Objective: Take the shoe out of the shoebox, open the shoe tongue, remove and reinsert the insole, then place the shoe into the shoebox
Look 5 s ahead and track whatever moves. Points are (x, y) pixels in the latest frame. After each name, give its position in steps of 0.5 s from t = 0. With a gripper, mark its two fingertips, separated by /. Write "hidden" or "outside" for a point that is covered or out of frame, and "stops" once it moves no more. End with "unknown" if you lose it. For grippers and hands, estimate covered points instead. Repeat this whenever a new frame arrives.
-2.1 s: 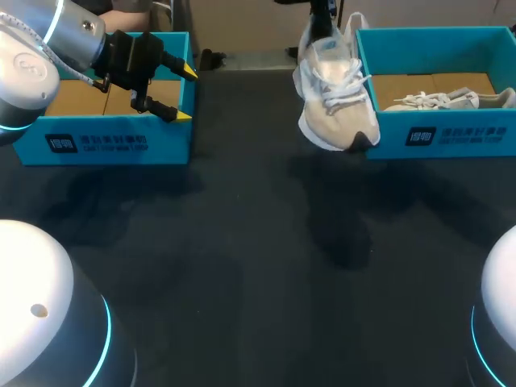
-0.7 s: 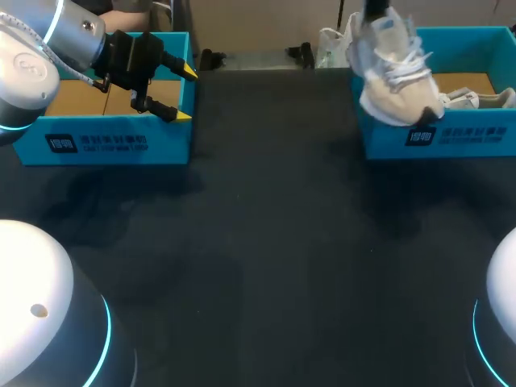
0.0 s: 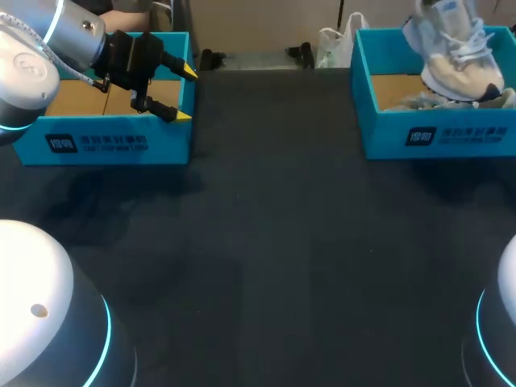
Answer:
white and beige sneaker: (455, 46) (481, 39) (497, 34) (500, 33) (488, 36) (470, 34) (457, 21) (454, 6) (451, 10) (448, 28) (445, 48)
robot's right gripper: outside outside outside outside outside outside outside outside outside (513, 22)/outside (508, 40)/(513, 39)

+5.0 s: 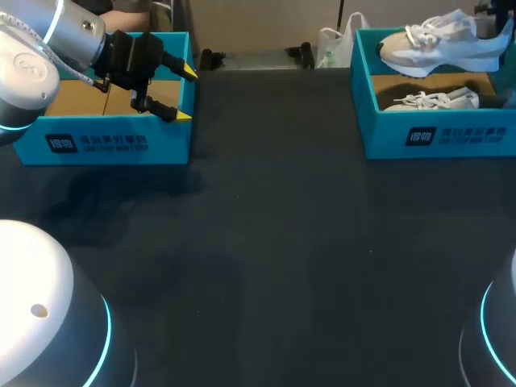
white and beige sneaker: (445, 48) (442, 57) (439, 67) (436, 75) stops
robot's left gripper: (194, 82)/(189, 118) (194, 82)/(189, 118) (194, 82)/(189, 118) (194, 82)/(189, 118) (194, 82)/(189, 118) (194, 82)/(189, 118) (194, 82)/(189, 118) (194, 82)/(189, 118) (194, 82)/(189, 118) (194, 82)/(189, 118) (180, 64)/(188, 96)
robot's right gripper: (508, 40)/(513, 39) (503, 49)/(508, 48) (497, 60)/(502, 59) (491, 75)/(496, 74) (490, 81)/(495, 80) (486, 79)/(499, 76) (484, 67)/(503, 66) (480, 50)/(510, 52) (476, 39)/(514, 42) (479, 41)/outside (478, 47)/outside

